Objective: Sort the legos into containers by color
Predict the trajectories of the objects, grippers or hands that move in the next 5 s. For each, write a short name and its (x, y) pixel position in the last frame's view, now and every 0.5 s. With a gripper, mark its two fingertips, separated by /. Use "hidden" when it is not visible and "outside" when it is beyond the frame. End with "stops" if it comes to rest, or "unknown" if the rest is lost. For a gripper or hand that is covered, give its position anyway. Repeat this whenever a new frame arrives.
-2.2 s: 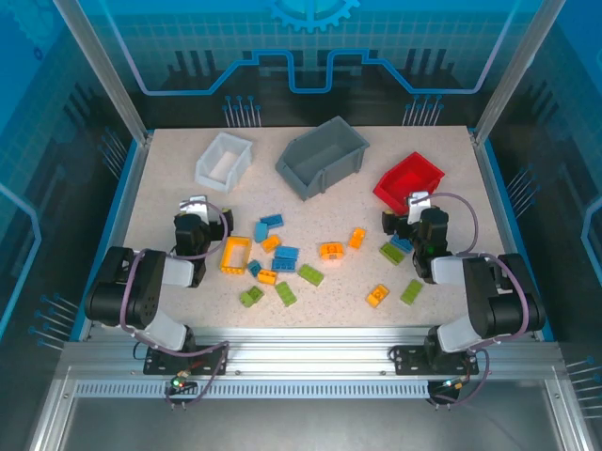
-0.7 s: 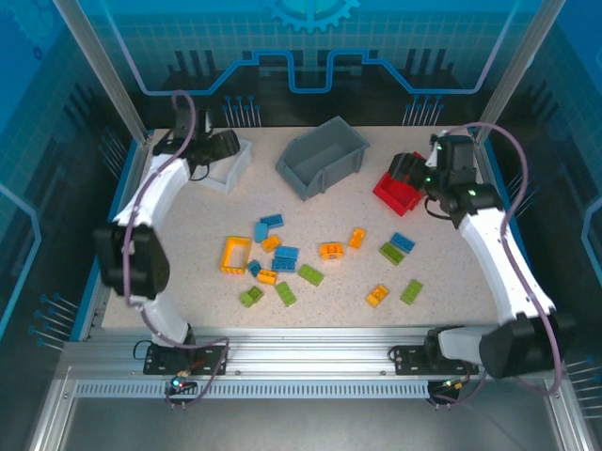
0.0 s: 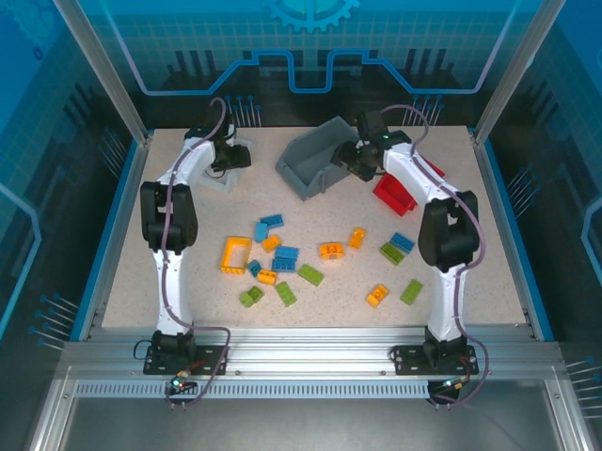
white bin: (224, 163) (227, 166) (242, 176) (256, 182) (255, 180) stops
gray bin: (323, 158) (321, 164) (324, 178) (327, 184) (321, 178) (314, 173) stops
red bin: (409, 183) (409, 183) (409, 183) (409, 183) (409, 183) (409, 183) (409, 183) (406, 184) (388, 184) (371, 182) (370, 183)
robot's left gripper: (227, 166)/(244, 163) (240, 169)/(248, 168) (259, 181)/(263, 179) (278, 192)/(282, 191) (268, 181)/(271, 180) (266, 184)/(277, 180) (255, 176)/(269, 169) (252, 208)/(266, 201) (267, 227)/(283, 224) (259, 242)/(277, 240) (240, 244)/(259, 241)
robot's right gripper: (336, 163)/(353, 172) (332, 162)/(342, 168) (346, 178)/(350, 179) (351, 182)/(354, 182) (335, 168)/(339, 169) (328, 167)/(345, 171) (418, 166)/(435, 177) (418, 189)/(427, 195) (398, 185)/(401, 186) (382, 182)/(392, 184) (383, 169)/(399, 171)

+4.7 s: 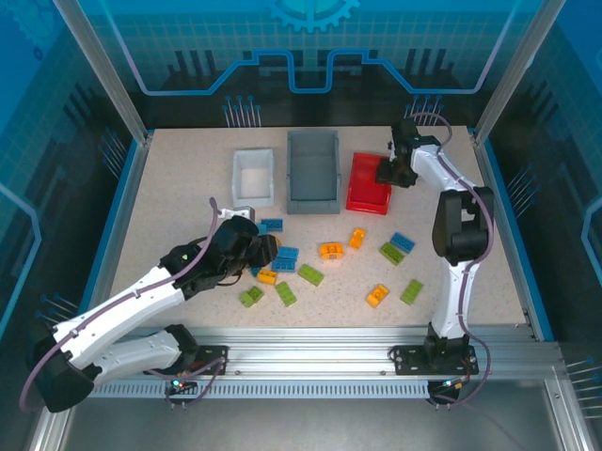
small lime green brick: (246, 300) (246, 300) (246, 300) (246, 300) (246, 300) (246, 300) (246, 301) (244, 302) (243, 303) hidden (254, 186)
square green brick: (255, 294) (255, 294) (255, 294) (255, 294) (255, 294) (255, 294) (255, 294) (261, 293) (271, 291) stops
robot's left gripper: (252, 245)/(271, 243) (238, 247)/(255, 244) (237, 285)/(255, 280) (235, 301)/(251, 292) (233, 302)/(245, 295) (234, 300)/(247, 291) (237, 300)/(246, 294) (238, 302)/(247, 296) (234, 293)/(240, 289) (241, 201)/(248, 198) (248, 184)/(254, 183)
robot's right gripper: (380, 181)/(393, 183) (365, 189)/(382, 189) (327, 279)/(345, 271) (313, 294)/(331, 286) (312, 294)/(330, 285) (312, 294)/(329, 286) (312, 294)/(329, 286) (311, 295)/(329, 287) (310, 292)/(327, 284) (304, 242)/(324, 236) (312, 229)/(334, 225)

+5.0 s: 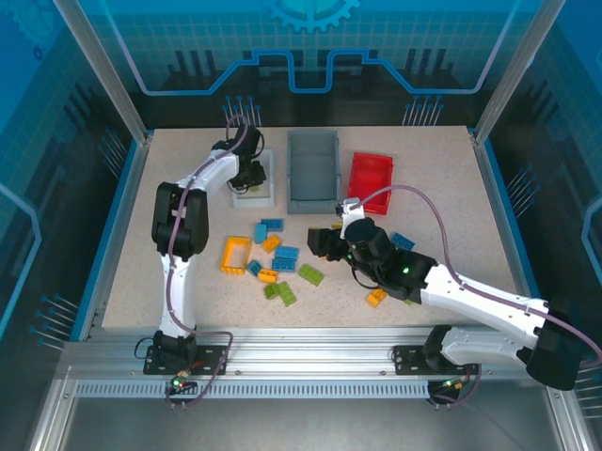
white bin: (253, 178) (243, 178) (234, 179) stops
small lime green brick: (254, 186) (249, 188) (232, 184) hidden (232, 176) stops
long blue brick: (402, 242) hidden hidden hidden (400, 241) (393, 232) (387, 224) (372, 201) (367, 190) stops
robot's left gripper: (247, 184)/(254, 182) (242, 188)/(259, 183) (240, 160)/(256, 153) (232, 191)/(241, 187) (312, 245)/(326, 245) (312, 242)/(326, 242) (289, 226)/(305, 225) (293, 207)/(308, 204) (285, 213)/(301, 211) (214, 247)/(228, 242) (224, 254)/(228, 253)
robot's right gripper: (312, 229)/(333, 225) (337, 230)/(360, 229) (354, 235)/(378, 234) (374, 228)/(397, 231) (398, 232)/(425, 247) (394, 235)/(413, 250) (382, 218)/(400, 227) (358, 185)/(377, 190) (360, 184)/(381, 189) (293, 235)/(310, 229) (280, 261)/(296, 253)

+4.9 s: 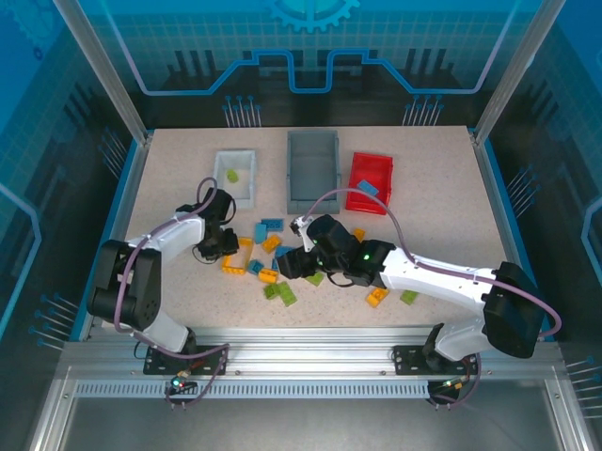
square green brick: (271, 291) (271, 291) (271, 291) (271, 291) (271, 291) (271, 291) (271, 291) hidden hidden hidden (239, 191)
orange lego window frame: (237, 256) (235, 237) (304, 155) (313, 170) (317, 179) stops
robot's left gripper: (223, 254)/(229, 252) (220, 244)/(220, 244) (290, 156)/(290, 156) (302, 168)/(302, 168) (300, 168)/(307, 167) (267, 173)/(277, 171) (252, 284)/(270, 280) (260, 295)/(276, 288) (265, 292)/(274, 288) (244, 247)/(252, 242) (230, 194)/(238, 191)
robot's right gripper: (280, 261)/(296, 254) (285, 253)/(300, 246) (335, 200)/(355, 200) (342, 187)/(362, 189) (342, 191)/(363, 193) (341, 203)/(364, 202) (308, 278)/(328, 267) (314, 285)/(334, 276) (313, 285)/(333, 276) (310, 269)/(330, 261) (290, 220)/(311, 216)

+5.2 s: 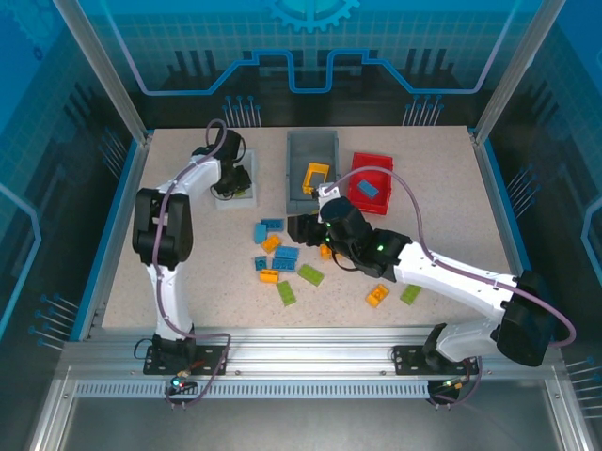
white bin: (235, 179) (231, 177) (231, 177) (231, 177) (236, 187) (240, 195) stops
small lime green brick: hidden hidden hidden (227, 175) (232, 183) (235, 190) stops
square green brick: (239, 191) (237, 190) (238, 190) (238, 191) (242, 201) (246, 210) (247, 211) hidden hidden hidden hidden
robot's left gripper: (233, 191)/(241, 188) (228, 191)/(242, 185) (221, 186)/(232, 182) (201, 183)/(216, 179) (214, 189)/(216, 189) (219, 204)/(223, 203) (210, 195)/(227, 188) (209, 247)/(226, 238) (197, 254)/(214, 245) stops
robot's right gripper: (292, 218)/(313, 214) (320, 226)/(342, 226) (327, 230)/(348, 230) (327, 231)/(348, 230) (324, 232)/(345, 231) (323, 234)/(344, 233) (287, 246)/(309, 237) (265, 241)/(286, 231) (253, 231)/(275, 229) (254, 232)/(269, 232) (256, 233)/(266, 233)

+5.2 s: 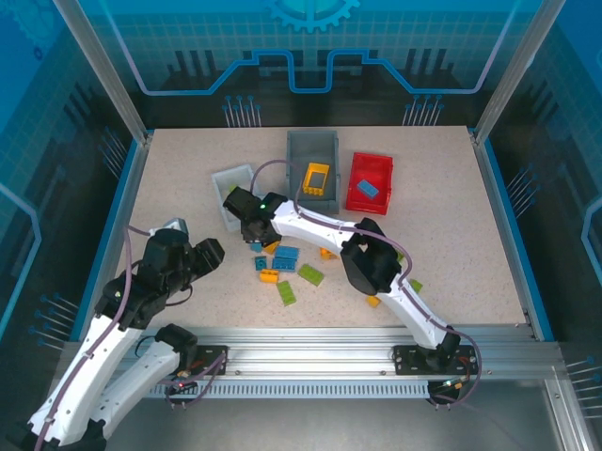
rounded blue brick: (256, 242) (264, 231) hidden (373, 176) (368, 177) (371, 184) (371, 184) (371, 184) hidden hidden hidden
robot's left gripper: (200, 256)/(217, 247) (218, 253)/(235, 244) (275, 221)/(290, 215) (335, 212)/(352, 211) (331, 227)/(352, 230) (319, 242)/(339, 259) (323, 244)/(334, 257) (319, 223)/(327, 230) (298, 146)/(308, 148) (298, 160)/(307, 162) (297, 158)/(311, 162)
robot's right gripper: (255, 235)/(264, 235) (265, 219)/(275, 219) (348, 185)/(357, 187) (375, 167)/(383, 170) (365, 162)/(385, 167) (377, 169)/(402, 176) (386, 207)/(410, 214) (369, 210)/(391, 214) (333, 189)/(354, 188) stops

